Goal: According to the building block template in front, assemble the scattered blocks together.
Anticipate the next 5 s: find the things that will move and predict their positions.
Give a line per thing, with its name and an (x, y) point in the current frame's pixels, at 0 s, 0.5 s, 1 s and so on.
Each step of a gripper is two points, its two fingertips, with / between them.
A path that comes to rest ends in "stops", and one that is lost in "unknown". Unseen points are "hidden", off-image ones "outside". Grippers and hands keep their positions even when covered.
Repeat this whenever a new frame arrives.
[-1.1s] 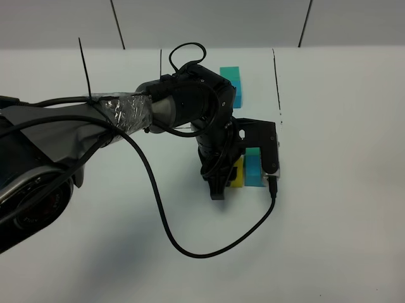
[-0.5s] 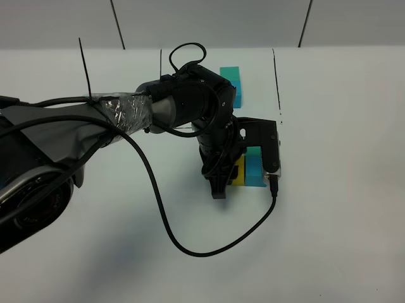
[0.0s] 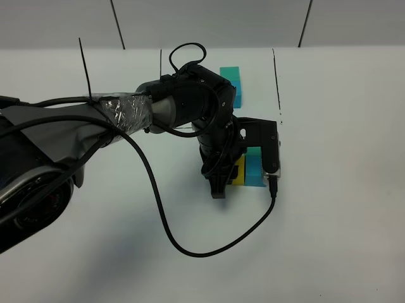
black robot gripper: (232, 178)/(234, 160) (234, 177)/(235, 159) (234, 179)/(235, 156) (233, 182)/(235, 154) (232, 186)/(235, 153) (205, 136)/(207, 103) (102, 83)/(99, 65) outside outside outside outside

